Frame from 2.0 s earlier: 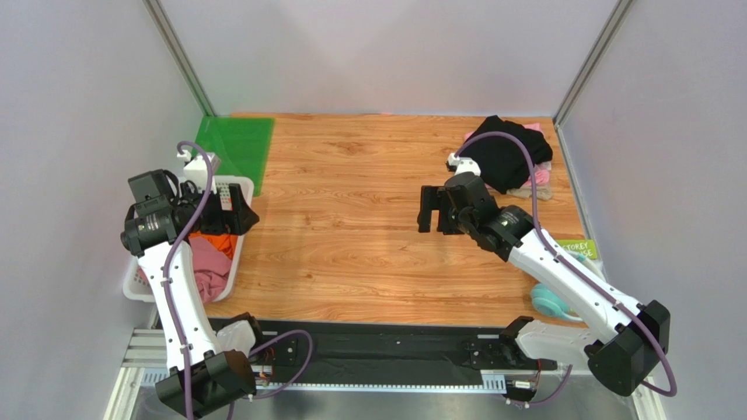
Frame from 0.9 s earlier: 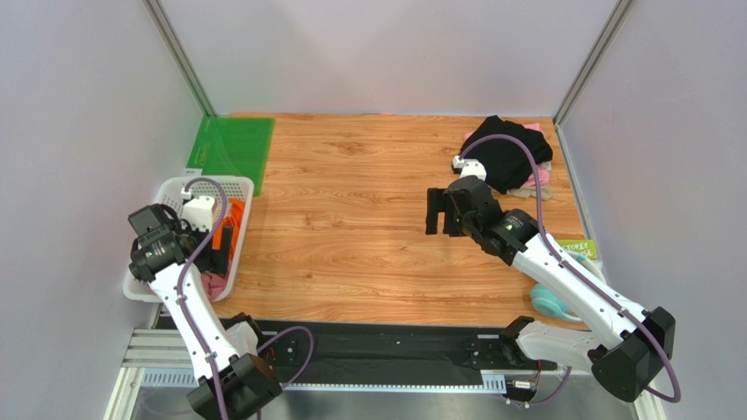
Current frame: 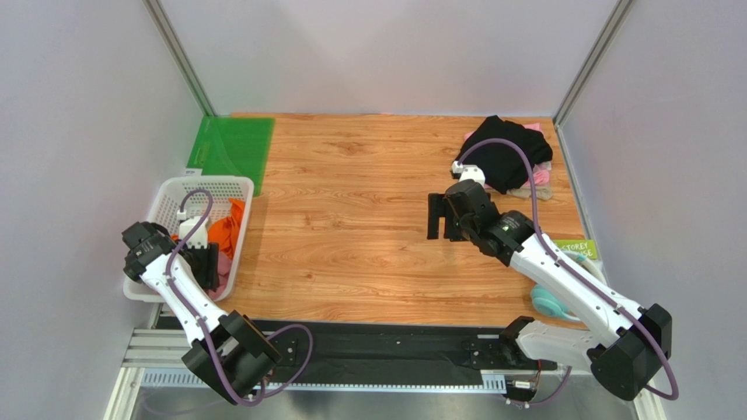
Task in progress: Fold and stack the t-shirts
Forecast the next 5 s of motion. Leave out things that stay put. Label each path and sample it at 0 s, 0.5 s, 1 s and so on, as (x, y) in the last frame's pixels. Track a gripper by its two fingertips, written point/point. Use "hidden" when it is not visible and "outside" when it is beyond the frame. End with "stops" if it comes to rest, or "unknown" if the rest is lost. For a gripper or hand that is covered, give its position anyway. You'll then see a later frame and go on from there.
dusty pink t-shirt: (191, 271) (189, 260) (187, 228) (194, 190) (228, 200) (291, 252) (310, 253) (290, 235) (274, 233) (283, 239) (279, 239)
robot's left gripper: (200, 283)/(218, 283) (208, 273)/(208, 273) (163, 161)/(163, 161) (132, 49)/(132, 49) (165, 27)/(165, 27) (279, 107)/(279, 107) (245, 81)/(245, 81) (221, 90)/(221, 90) (232, 99)/(232, 99) (229, 104)/(229, 104) (228, 111)/(228, 111)
robot's right gripper: (430, 227)/(464, 226) (431, 227)/(463, 226) (434, 224)/(466, 224) (440, 227)/(470, 227) (442, 230)/(471, 230) (441, 232)/(469, 232) (433, 236)/(460, 235) (391, 268)/(415, 259) (361, 290)/(383, 271) (339, 306)/(358, 281) (323, 316)/(341, 287)

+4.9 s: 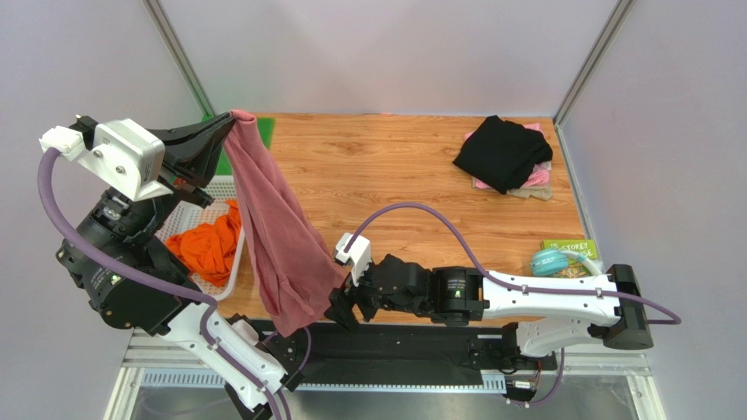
dusty pink t-shirt: (279, 239) (278, 237) (276, 235) (281, 237) (345, 223) (346, 219) (376, 221) (356, 235) (365, 236) (367, 232) (365, 228)
robot's left gripper: (228, 111)/(228, 111) (230, 112)/(230, 112) (231, 112)/(231, 112) (229, 111)/(229, 111) (216, 127)/(216, 127) (206, 122)/(206, 122) (232, 139)/(232, 139) (223, 147)/(223, 147) (233, 177)/(233, 177) (262, 167)/(262, 167) (291, 159)/(291, 159)
robot's right gripper: (326, 314)/(344, 285) (312, 319)/(329, 289) (302, 316)/(312, 297) (328, 278)/(328, 278) (450, 170)/(450, 170) (473, 166)/(473, 166) (546, 176)/(546, 176) (526, 186)/(526, 186) (477, 163)/(477, 163) (467, 156)/(467, 156) (437, 137)/(437, 137)

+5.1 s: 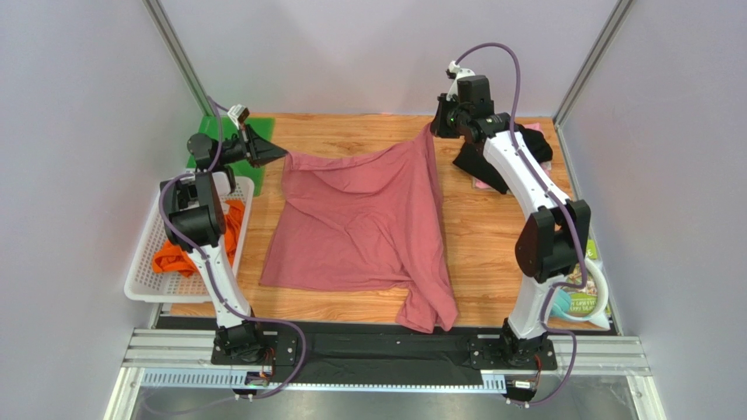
robot's left gripper: (288, 151)/(288, 151) (286, 140)/(282, 130) (304, 159)/(299, 146) (290, 153)/(284, 139) (289, 153)/(284, 139) (289, 152)/(283, 138) (287, 150)/(282, 137) (284, 148)/(279, 136) (283, 148)/(278, 136) (281, 150)/(276, 138) (289, 164)/(285, 152)
robot's right gripper: (435, 128)/(435, 128) (427, 133)/(447, 135) (428, 124)/(453, 127) (417, 154)/(446, 156) (479, 169)/(512, 175) (489, 196)/(522, 202) (493, 207)/(525, 214) (491, 215)/(523, 222) (493, 207)/(525, 215) stops

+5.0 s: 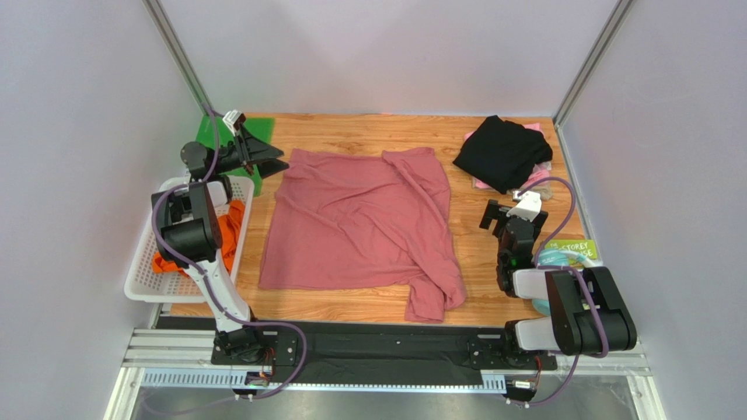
robot's left gripper: (289, 164)/(285, 152) (292, 163)/(288, 153) (293, 166)/(289, 156) (293, 167)/(289, 157) (292, 165)/(288, 156) (293, 164)/(289, 156) (293, 163)/(289, 154) (300, 160)/(295, 153) (358, 131)/(352, 122) (309, 146)/(305, 140) (265, 159)/(276, 171)

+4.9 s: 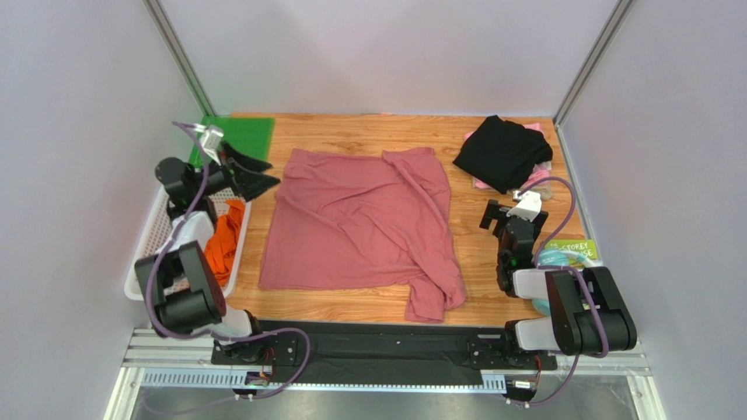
robot's left gripper: (273, 165)/(281, 177) (240, 169)/(269, 172) (283, 167)/(310, 175) (276, 164)/(302, 167) (285, 154)/(312, 159) (291, 133)/(314, 137) (298, 146)/(319, 149) (290, 156)/(310, 157) stops
robot's right gripper: (493, 207)/(525, 215) (493, 207)/(525, 215) (493, 207)/(525, 215) (492, 208)/(525, 215) (448, 115)/(487, 112) (414, 137)/(441, 132) (440, 152)/(460, 154) (429, 160)/(445, 163) (428, 164)/(442, 167) (434, 161)/(448, 164) (429, 161)/(439, 164)

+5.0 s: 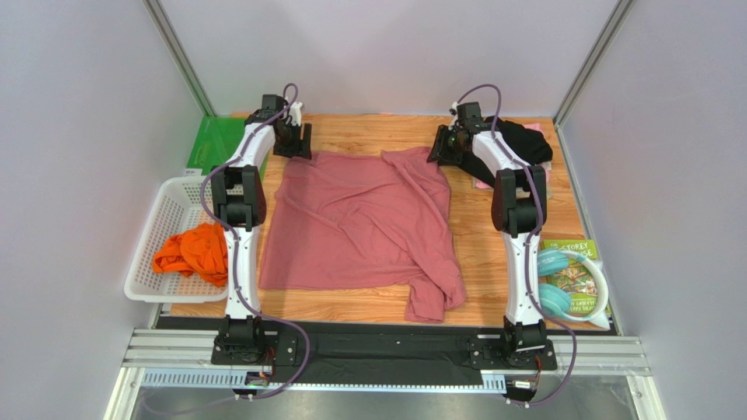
dusty pink t-shirt: (363, 226) (363, 225) (366, 221) (365, 212) (362, 203) (362, 205) (362, 205) (362, 205) (362, 205) (362, 205) (371, 199)
robot's left gripper: (294, 156)/(311, 157) (302, 157)/(302, 157) (294, 148)/(294, 148) (283, 130)/(283, 130) (277, 126)/(277, 126) (261, 127)/(286, 132) (302, 138)/(326, 148) (304, 176)/(325, 182) (299, 177)/(319, 182) stops
robot's right gripper: (429, 161)/(438, 164) (432, 164)/(432, 164) (440, 128)/(440, 128) (443, 122)/(443, 122) (451, 115)/(451, 115) (432, 124)/(451, 130) (442, 138)/(459, 141) (442, 163)/(457, 166) (447, 171)/(459, 173) (453, 171)/(453, 171) (477, 124)/(477, 124)

